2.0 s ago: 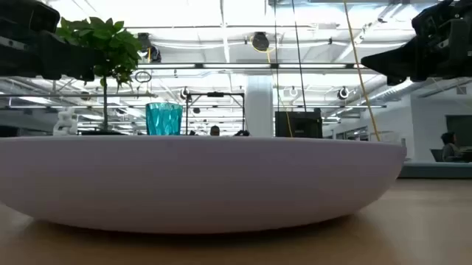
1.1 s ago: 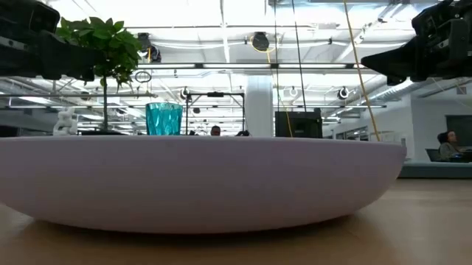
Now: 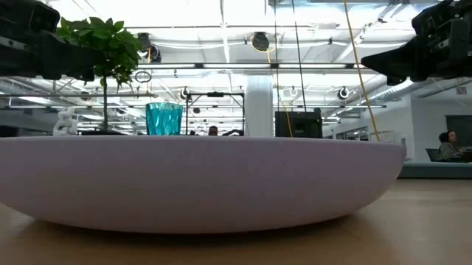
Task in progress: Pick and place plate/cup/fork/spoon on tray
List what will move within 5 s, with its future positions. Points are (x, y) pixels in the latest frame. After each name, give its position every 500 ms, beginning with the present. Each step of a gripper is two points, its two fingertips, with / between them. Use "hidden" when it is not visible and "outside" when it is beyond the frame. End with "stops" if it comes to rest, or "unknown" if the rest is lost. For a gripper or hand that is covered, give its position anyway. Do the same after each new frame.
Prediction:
robot's left gripper: (105, 57)/(104, 57) (105, 57)/(104, 57) (105, 56)/(104, 56) (105, 55)/(104, 55) (105, 48)/(105, 48) (105, 16)/(104, 15) outside outside outside outside (140, 5)/(140, 4)
robot's right gripper: (364, 69)/(364, 69) (364, 69)/(364, 69) (364, 69)/(364, 69) (364, 69)/(364, 69) (364, 69)/(364, 69) (364, 69)/(364, 69) (364, 68)/(364, 68) (364, 67)/(364, 67) (368, 42)/(368, 42) (344, 10)/(344, 10) (319, 15)/(319, 15)

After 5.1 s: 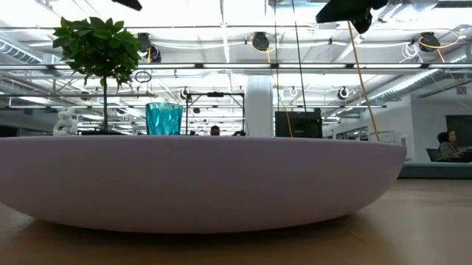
teal faceted cup: (164, 135) (164, 135) (164, 135) (164, 134) (168, 132) (192, 97) (216, 74) (237, 65) (259, 57) (271, 62) (277, 76)
robot's left gripper: (143, 13)/(142, 12) (162, 60)/(159, 60) (163, 93)/(160, 98) (162, 110)/(159, 112) (167, 109)/(166, 109) (187, 72)/(187, 72) (216, 37)/(215, 37) (232, 22)/(232, 22) (247, 26)/(247, 26) (253, 44)/(253, 44) (258, 58)/(258, 58)
robot's right gripper: (318, 17)/(318, 17) (316, 17)/(316, 17) (312, 23)/(312, 23) (312, 23)/(312, 23) (308, 15)/(308, 15) (307, 21)/(307, 21) (311, 17)/(311, 17) (326, 13)/(326, 13) (308, 8)/(308, 9) (307, 19)/(310, 21) (276, 10)/(278, 10)

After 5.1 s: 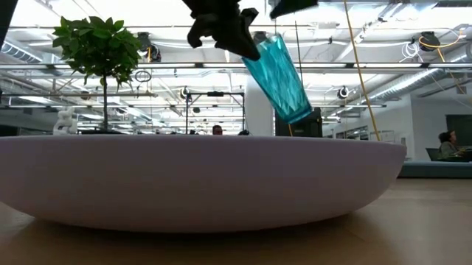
teal faceted cup: (279, 79) (268, 91) (261, 94) (258, 90) (289, 92) (320, 94) (348, 98) (361, 110) (366, 127) (368, 137) (367, 138)
robot's left gripper: (257, 58)/(256, 59) (248, 64)/(246, 65) (251, 62)/(248, 63) (265, 49)/(259, 52) (224, 36)/(221, 36) (202, 52)/(198, 51) (205, 73)/(201, 73) (205, 71)/(197, 70) (199, 65)/(188, 62) stops
robot's right gripper: (273, 25)/(272, 23) (272, 57)/(267, 53) (273, 63)/(270, 61) (273, 64)/(273, 64) (293, 59)/(293, 59) (326, 56)/(326, 56) (345, 76)/(345, 76) (354, 86)/(354, 86) (355, 105)/(355, 105) (358, 115)/(358, 115) (355, 116)/(355, 115)

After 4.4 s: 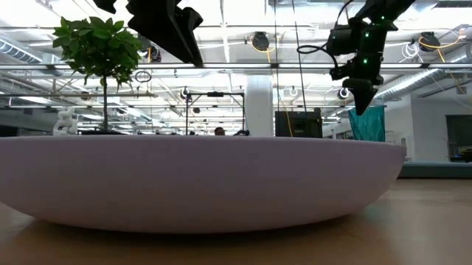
lilac plate: (194, 183) (194, 183) (194, 183) (194, 183) (194, 183) (194, 183) (194, 183) (189, 178) (173, 138) (181, 29) (220, 26)
robot's left gripper: (199, 65)/(189, 63) (199, 65)/(189, 63) (199, 65)/(189, 63) (198, 65)/(188, 63) (185, 68)/(172, 66) (108, 76)/(73, 73) (20, 37)/outside (27, 160)/outside outside outside (192, 26)/(190, 27)
robot's right gripper: (358, 113)/(358, 113) (356, 116)/(356, 116) (353, 116)/(355, 114) (344, 100)/(348, 98) (324, 56)/(326, 61) (326, 40)/(318, 53) (332, 45)/(316, 66) (323, 13)/(310, 42) outside/(305, 5) outside outside

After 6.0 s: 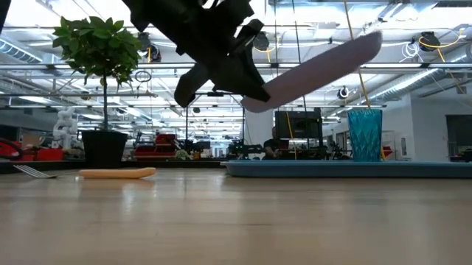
lilac plate: (311, 72) (309, 79) (311, 91) (318, 113) (325, 135) (334, 147) (341, 154) (343, 160) stops
robot's left gripper: (268, 98)/(267, 99) (265, 102)/(264, 103) (270, 93)/(268, 98) (263, 72)/(260, 86) (226, 39)/(224, 45) (204, 39)/(201, 41) (205, 38)/(203, 41) (206, 37)/(203, 40) (196, 48)/(192, 48) (115, 141)/(101, 146) (80, 178)/(61, 188)
robot's right gripper: outside/(323, 0) (336, 71)/(329, 69) (336, 78)/(335, 78) (336, 96)/(336, 96) (323, 130)/(323, 130) (328, 145)/(328, 145) (335, 150)/(335, 150) (339, 156)/(339, 156) (343, 143)/(342, 140) (339, 90)/(337, 91) (334, 84)/(332, 86)

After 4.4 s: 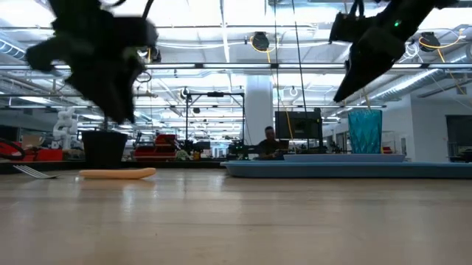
fork with orange handle: (87, 173) (87, 173) (83, 174) (128, 138) (174, 102) (206, 62) (212, 43) (223, 29) (239, 59) (257, 85) (266, 96)
robot's left gripper: (133, 123)/(121, 126) (82, 176)/(61, 187) (73, 182)/(71, 183) (136, 125)/(135, 125) (157, 104)/(157, 105) (188, 75)/(188, 75) (194, 55)/(194, 55) (207, 38)/(207, 38) (209, 35)/(207, 38) (213, 43)/(211, 48) (213, 87)/(214, 87)
robot's right gripper: (338, 95)/(337, 96) (334, 84)/(332, 86) (328, 78)/(326, 81) (283, 80)/(285, 83) (249, 81)/(251, 91) (223, 45)/(223, 61) (211, 31)/(213, 63) (209, 22)/(210, 51) (210, 44)/(210, 47) (241, 76)/(243, 78) (256, 95)/(258, 97)

